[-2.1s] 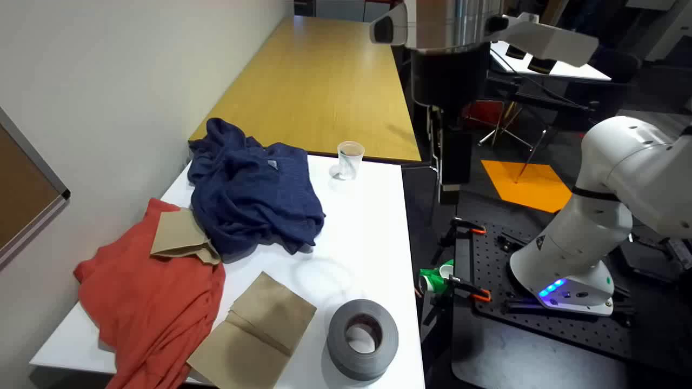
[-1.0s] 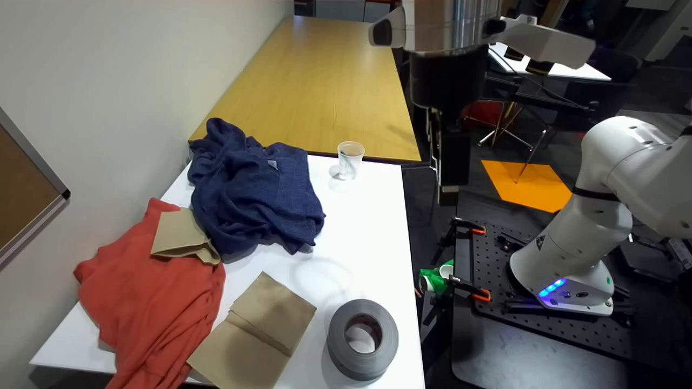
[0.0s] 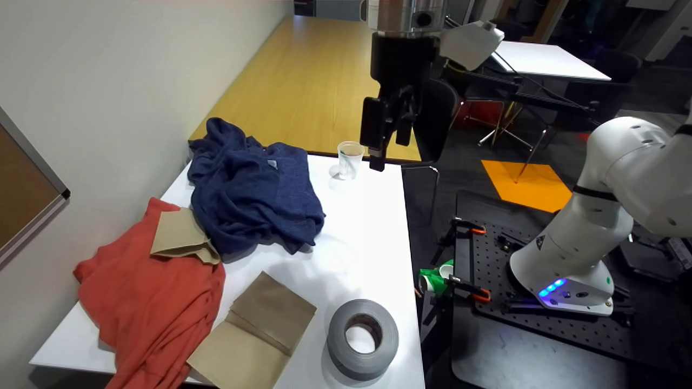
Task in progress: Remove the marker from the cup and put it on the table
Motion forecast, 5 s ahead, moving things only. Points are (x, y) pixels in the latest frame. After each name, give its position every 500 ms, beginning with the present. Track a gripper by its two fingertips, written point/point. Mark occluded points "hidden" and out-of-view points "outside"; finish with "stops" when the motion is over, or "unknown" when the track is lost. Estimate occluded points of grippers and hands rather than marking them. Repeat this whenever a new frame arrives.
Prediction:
gripper: (398, 145)/(376, 168) (382, 131)/(345, 143) (375, 131)/(335, 131) (371, 135)/(335, 125) (368, 136)/(335, 123) (372, 131)/(342, 118) (369, 132)/(344, 118) (361, 140)/(341, 125) (366, 141)/(346, 126) (361, 143)/(350, 134) (359, 144)/(351, 138)

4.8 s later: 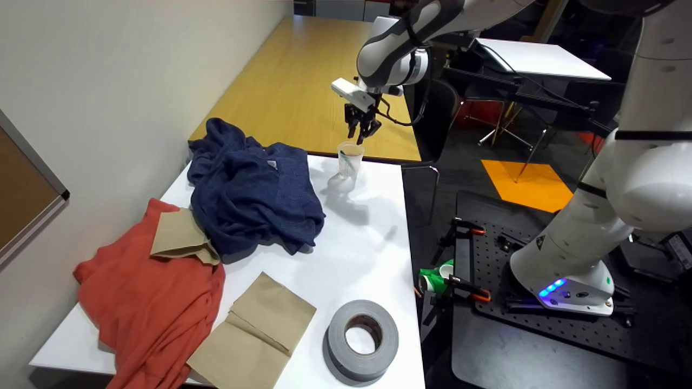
green and grey marker: (348, 164) (348, 164) (348, 164) (348, 164) (348, 163) (350, 149) (352, 132) (355, 127) (360, 157) (361, 179) (361, 190)
gripper: (359, 143)/(351, 137) (359, 147)/(350, 141) (355, 150)/(348, 144) (352, 155)/(344, 149) (347, 156)/(345, 154) (349, 148)/(347, 146) (352, 125)/(349, 122) (358, 127)/(354, 124) (363, 162)/(358, 160) (366, 185)/(361, 184) (361, 196)/(357, 196)

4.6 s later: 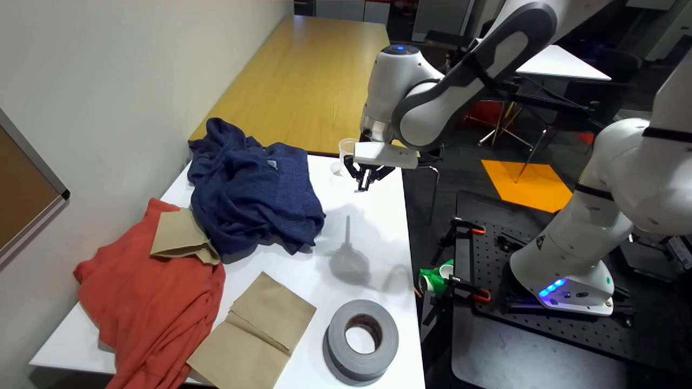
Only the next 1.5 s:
green and grey marker: (361, 183) (360, 192) (360, 202) (359, 211)
gripper: (365, 188)/(360, 187) (361, 197)/(356, 197) (363, 198)/(345, 199) (368, 196)/(338, 196)

